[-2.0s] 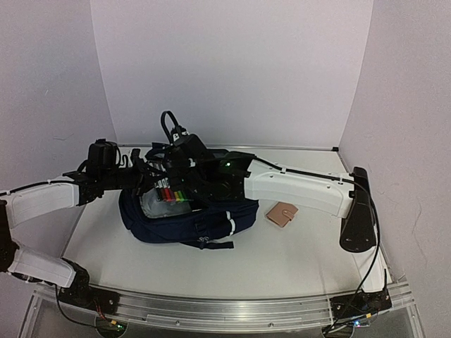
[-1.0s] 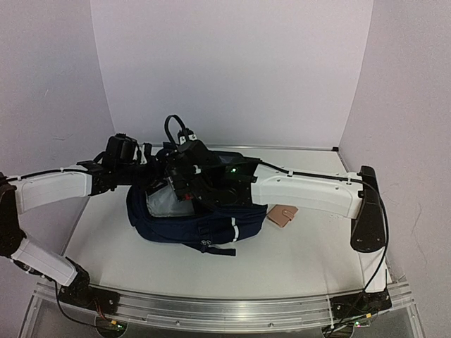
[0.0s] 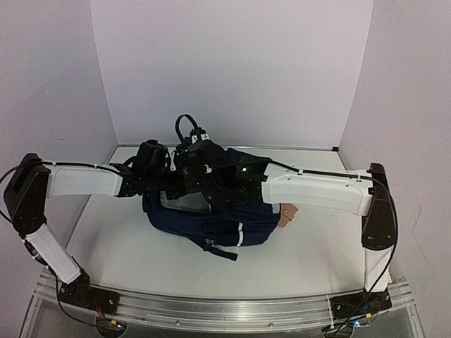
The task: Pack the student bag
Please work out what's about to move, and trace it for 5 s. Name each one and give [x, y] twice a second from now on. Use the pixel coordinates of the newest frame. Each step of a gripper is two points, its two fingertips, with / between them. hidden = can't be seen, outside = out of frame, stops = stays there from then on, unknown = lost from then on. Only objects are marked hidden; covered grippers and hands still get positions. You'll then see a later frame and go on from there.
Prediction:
navy backpack: [212, 197] [212, 200] [211, 200] [209, 201] [204, 206] [208, 210] stops
robot's left gripper: [200, 185]/[201, 184] [143, 191]/[158, 178] [150, 160]/[170, 148] [177, 167]/[193, 160] [161, 200]/[178, 192] [145, 203]/[162, 194] [156, 230]/[169, 224] [162, 229]/[170, 225] [164, 223]/[167, 221] [163, 224]/[163, 224] [168, 232]/[169, 232]
robot's right gripper: [195, 168]/[198, 168] [194, 163]/[228, 162] [255, 194]/[282, 202] [243, 207]/[262, 218] [230, 169]/[250, 176] [243, 170]/[265, 178] [247, 194]/[263, 206] [245, 196]/[257, 206] [245, 200]/[254, 208] [246, 204]/[249, 206] [245, 203]/[247, 205]

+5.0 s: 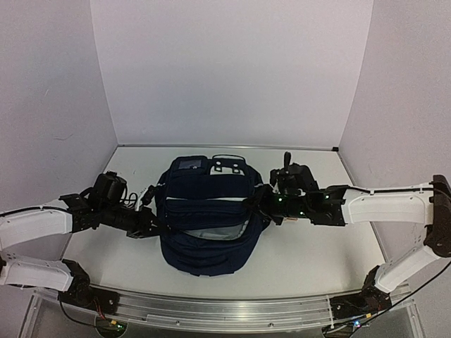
navy backpack: [211, 213] [203, 211] [202, 210] [200, 209] [199, 209] [199, 209] [199, 208] [201, 200] [205, 192] stops
robot's left gripper: [168, 231]/[168, 231] [182, 238]/[183, 238] [194, 238]/[203, 235] [153, 226]/[166, 218] [157, 233]/[168, 224] [160, 231]/[166, 226] [162, 229]/[162, 229] [147, 211]/[147, 211] [139, 191]/[148, 181] [145, 228]/[156, 212] [154, 224]/[165, 208]
robot's right gripper: [245, 203]/[248, 205] [234, 203]/[237, 205] [234, 201]/[237, 203] [222, 208]/[240, 212] [198, 242]/[208, 241] [193, 235]/[204, 234] [198, 237]/[199, 236] [215, 228]/[215, 228] [217, 217]/[218, 217] [212, 218]/[212, 218] [212, 218]/[212, 217]

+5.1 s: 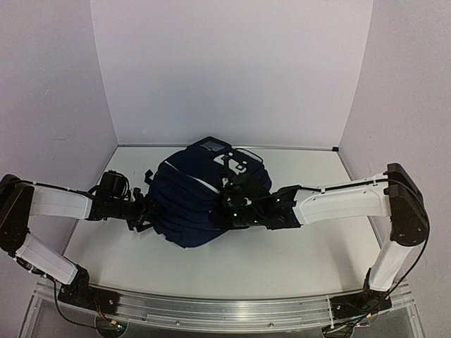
navy backpack: [206, 192] [204, 191] [198, 191] [195, 191] [194, 191] [194, 191] [192, 193] [191, 195] [198, 194] [207, 194] [212, 193]
robot's left gripper: [156, 221]/[164, 209] [152, 211]/[153, 210] [142, 209]/[143, 208] [140, 201]/[141, 200] [140, 201]/[141, 199] [139, 200]/[140, 199] [138, 199]/[139, 198] [140, 204]/[141, 203] [155, 207]/[156, 206] [172, 215]/[173, 214] [174, 216]/[179, 212]
robot's right gripper: [212, 218]/[212, 217] [230, 210]/[230, 210] [239, 199]/[245, 199] [220, 195]/[234, 187] [210, 205]/[223, 195] [202, 206]/[211, 199] [200, 206]/[201, 205] [189, 210]/[189, 210] [177, 207]/[177, 207] [166, 189]/[167, 190] [162, 185]/[172, 186]

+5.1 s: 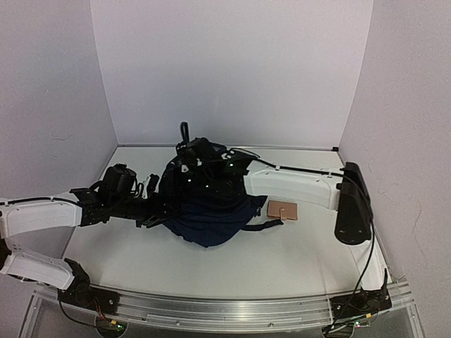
navy backpack: [212, 193] [212, 197] [211, 197] [211, 197] [211, 197] [211, 197] [211, 197] [214, 198] [217, 201] [221, 203] [225, 207]
tan leather wallet: [283, 211] [283, 211] [283, 211] [283, 211] [280, 212] [276, 214] [273, 212] [267, 209] [259, 206] [253, 202] [252, 191]
robot's left gripper: [171, 217]/[179, 212] [160, 186]/[178, 186] [184, 188]/[196, 207] [190, 175]/[199, 197] [197, 177]/[202, 187] [199, 179]/[200, 180] [199, 175]/[199, 175] [201, 170]/[202, 171] [223, 170]/[223, 170] [229, 173]/[230, 174] [239, 179]/[239, 180]
robot's right gripper: [164, 185]/[178, 186] [240, 144]/[266, 149] [274, 192]/[296, 195] [269, 197]/[290, 198] [272, 204]/[291, 207] [275, 217]/[289, 221] [280, 218]/[286, 219] [291, 203]/[292, 203] [285, 202]/[285, 202] [263, 204]/[264, 204] [262, 197]/[262, 197]

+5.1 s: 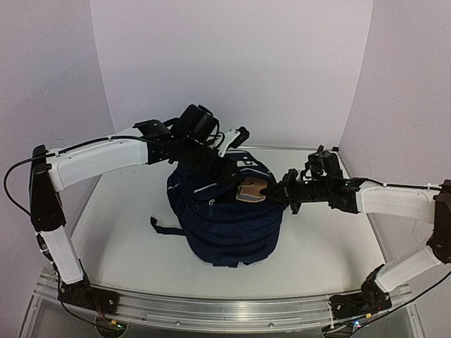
navy backpack: [226, 208] [230, 209] [232, 209] [232, 209] [232, 209] [232, 209] [232, 209] [232, 209] [231, 208] [223, 205] [210, 202]
robot's left gripper: [242, 179]/[242, 179] [252, 180]/[253, 180] [250, 175]/[260, 176] [197, 172]/[212, 165] [187, 209]/[199, 201] [194, 209]/[204, 200] [193, 214]/[206, 203] [188, 218]/[200, 208] [202, 212]/[207, 207] [182, 196]/[183, 195] [161, 192]/[174, 179]
robot's right gripper: [263, 194]/[263, 194] [252, 185]/[253, 189] [258, 176]/[266, 196] [284, 184]/[294, 199] [223, 221]/[238, 222] [230, 218]/[245, 217] [234, 222]/[243, 221] [238, 219]/[238, 219] [239, 218]/[239, 218] [272, 198]/[272, 198] [247, 200]/[247, 200]

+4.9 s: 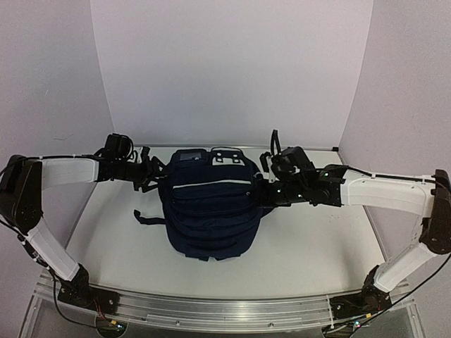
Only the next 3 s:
navy backpack: [211, 202] [208, 202] [205, 201] [200, 200] [198, 200] stops
robot's left gripper: [163, 183]/[172, 173] [166, 221]/[180, 208] [171, 211]/[171, 210] [162, 210]/[162, 209] [157, 213]/[164, 207] [112, 187]/[129, 172] [67, 180]/[87, 164]
robot's right gripper: [252, 197]/[252, 197] [242, 200]/[242, 200] [247, 202]/[247, 202] [246, 194]/[246, 194] [243, 182]/[249, 182] [289, 162]/[313, 167] [346, 147]/[368, 159]

